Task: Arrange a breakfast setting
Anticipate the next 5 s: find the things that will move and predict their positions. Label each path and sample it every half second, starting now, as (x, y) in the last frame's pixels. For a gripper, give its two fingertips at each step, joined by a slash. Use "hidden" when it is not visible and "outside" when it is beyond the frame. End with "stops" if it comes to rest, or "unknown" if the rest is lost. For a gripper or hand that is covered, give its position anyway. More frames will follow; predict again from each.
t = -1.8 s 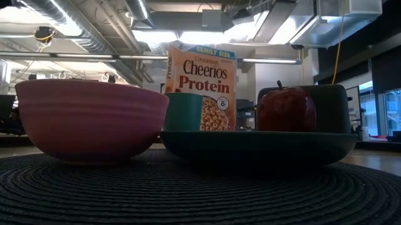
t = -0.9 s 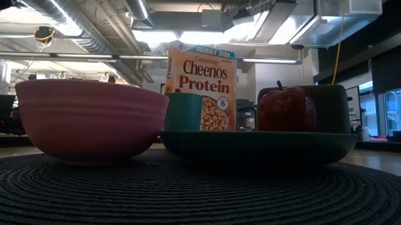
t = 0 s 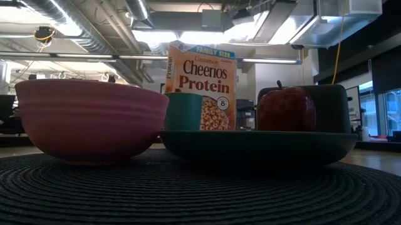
robot's left gripper: outside outside outside outside outside outside outside outside outside outside (113, 6)/(115, 3)

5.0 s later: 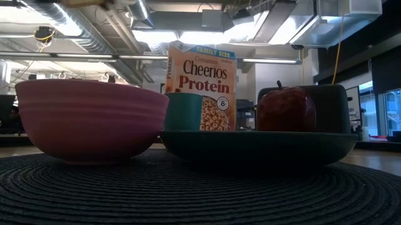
spoon with wooden handle: (85, 2) (44, 74) (36, 123) (39, 131) (40, 139) (40, 148) (39, 157) stops
dark green plate: (259, 148) (259, 148) (259, 148) (261, 149) (263, 149) (267, 149) (270, 149) stops
robot's left gripper: (113, 6)/(115, 3) (66, 80)/(69, 78) (54, 131)/(57, 129) (55, 144)/(59, 141) (49, 148)/(56, 142) (32, 150)/(49, 137) (28, 109)/(42, 95) outside outside outside (90, 17)/(90, 17)
robot's right gripper: outside outside outside outside outside outside outside outside outside outside (293, 8)/(293, 8)

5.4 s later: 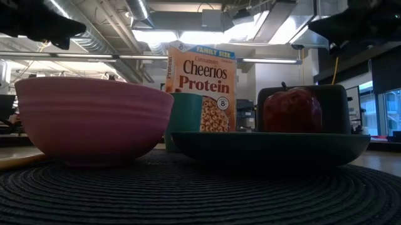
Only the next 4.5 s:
robot's left gripper: (85, 27)/(85, 27) (89, 40)/(89, 40) (96, 52)/(96, 52) (97, 55)/(97, 55) stops
robot's right gripper: (305, 26)/(305, 26) (314, 38)/(314, 38) (313, 47)/(313, 47) (315, 53)/(315, 53) (313, 60)/(313, 60) stops

